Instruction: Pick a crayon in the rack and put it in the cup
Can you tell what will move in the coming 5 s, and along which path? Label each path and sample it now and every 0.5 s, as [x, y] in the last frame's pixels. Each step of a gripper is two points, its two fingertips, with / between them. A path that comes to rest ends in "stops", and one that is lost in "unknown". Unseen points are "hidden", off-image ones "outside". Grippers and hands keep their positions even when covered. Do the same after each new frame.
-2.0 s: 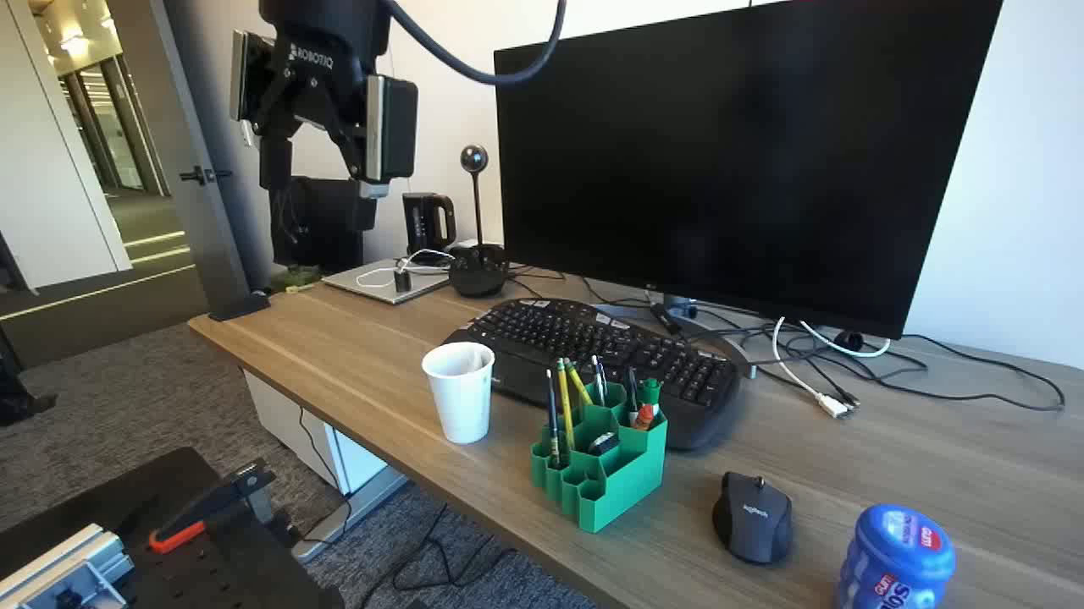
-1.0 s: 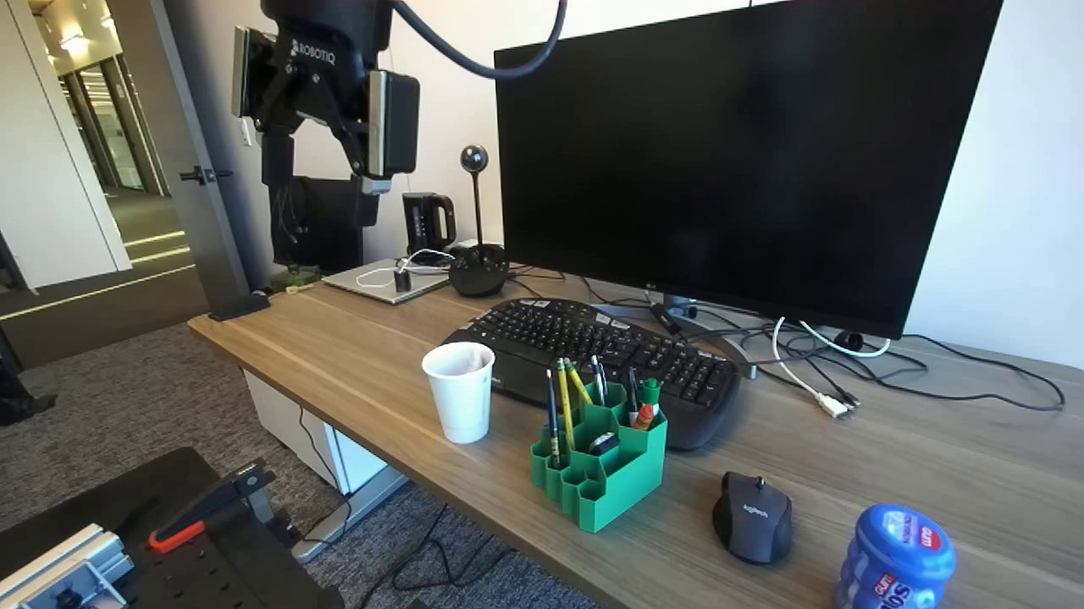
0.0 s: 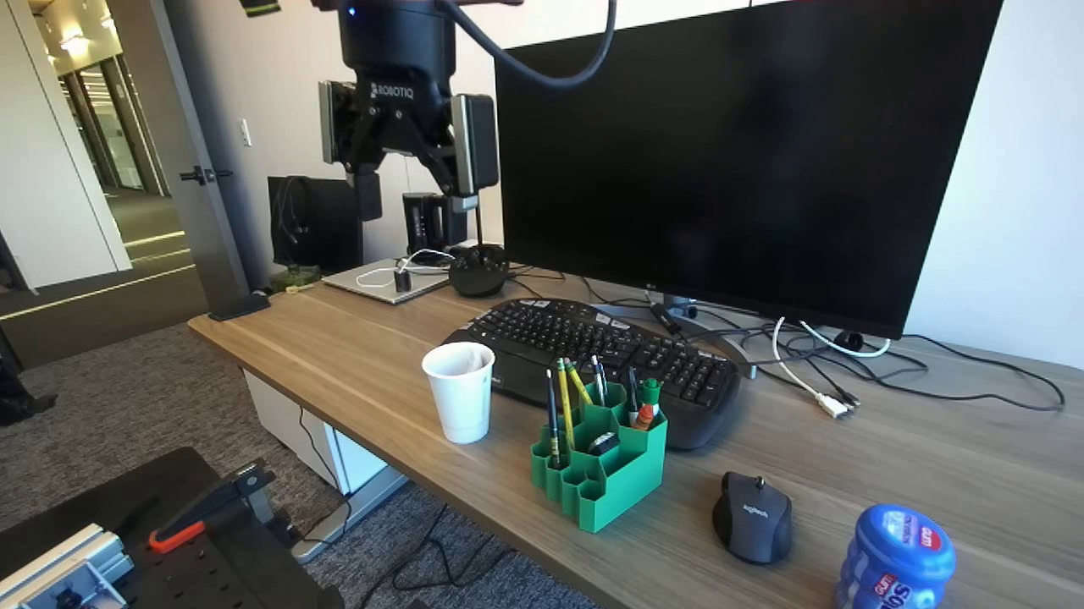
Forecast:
gripper: [454, 242]/[375, 221] [524, 264]/[444, 252] [555, 280]/[479, 263] [610, 281]/[538, 259] [660, 301]/[593, 274] [682, 328]/[624, 294] [675, 354]/[621, 315] [662, 367]/[612, 326] [652, 400]/[604, 354] [654, 411]/[607, 365] [661, 404]/[610, 358]

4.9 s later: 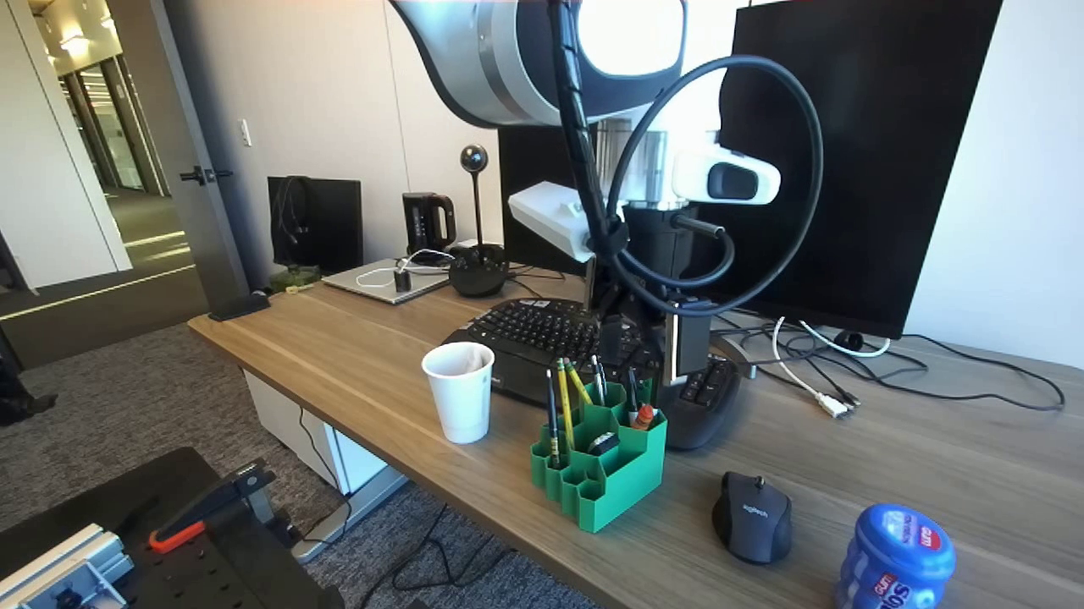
gripper: [661, 404]/[611, 359] [660, 404]/[610, 359] [659, 406]/[609, 361] [661, 406]/[611, 361] [669, 422]/[619, 376] [674, 421]/[624, 376] [669, 436]/[620, 389] [671, 444]/[625, 399] [657, 439]/[637, 418] [653, 424]/[644, 415] [653, 423]/[644, 414]

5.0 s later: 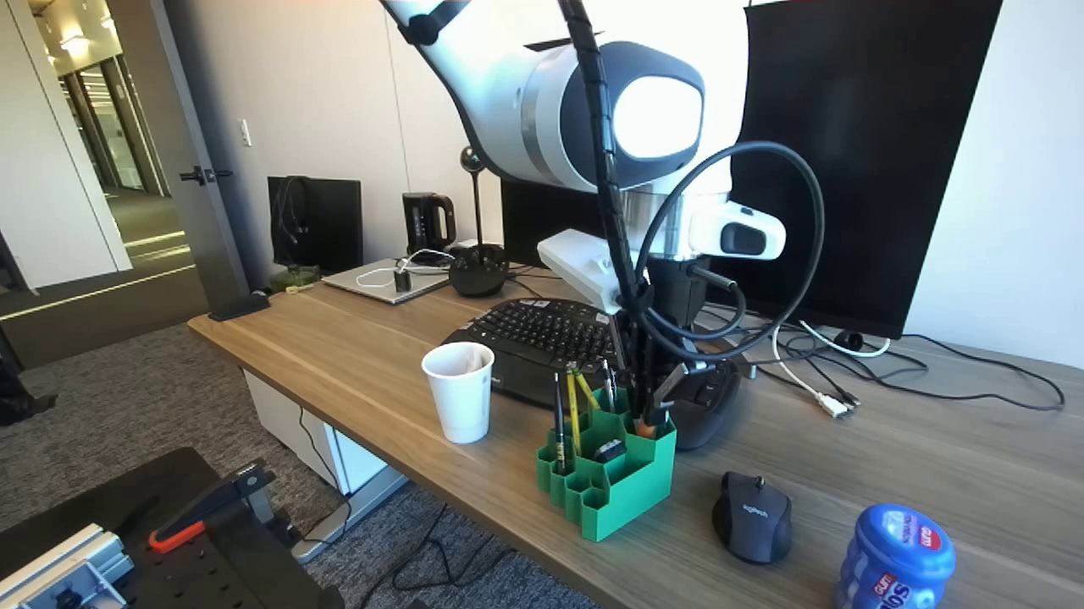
orange crayon: [642, 448] [638, 425] [628, 396] [623, 358] [608, 335] [574, 329] [538, 328] [509, 312] [482, 310] [455, 313] [444, 338]
gripper: [653, 423]/[644, 414] [650, 402]/[641, 394] [639, 376]/[629, 368] [633, 334]/[623, 328] [616, 306]/[606, 300] [585, 300]/[574, 294] [543, 305]/[532, 299] [513, 287]/[502, 282] [482, 276]/[472, 272] [444, 290]/[435, 286] [444, 295]/[434, 290]

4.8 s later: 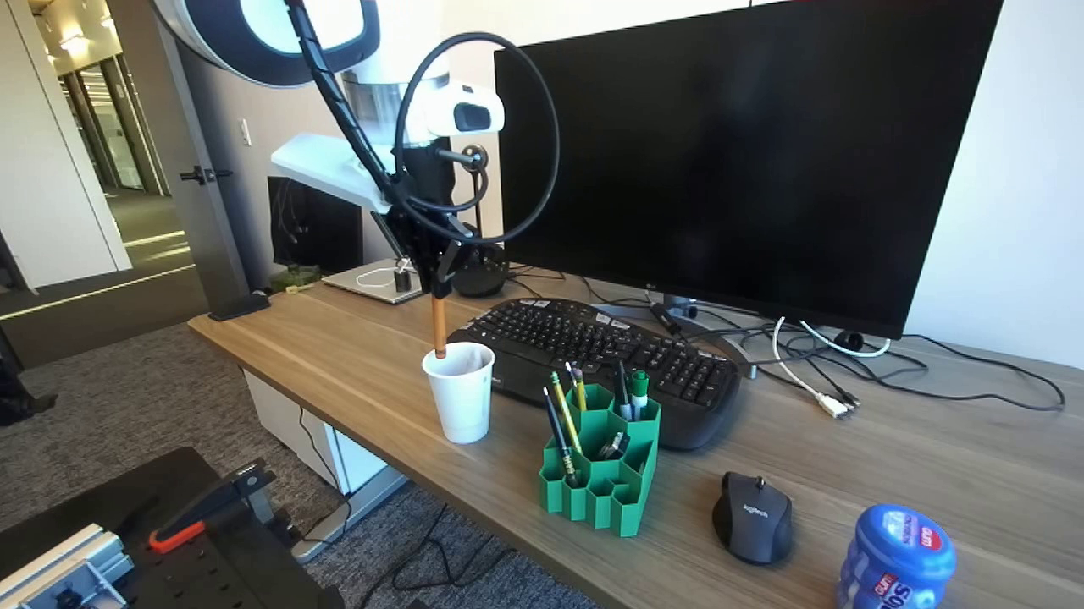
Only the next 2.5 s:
orange crayon: [439, 315] [451, 373] [457, 401] stops
gripper: [442, 294]/[432, 290] [453, 295]/[434, 287] [475, 294]/[426, 273] [503, 294]/[448, 269] [545, 333]/[485, 300] [541, 351]/[481, 316]

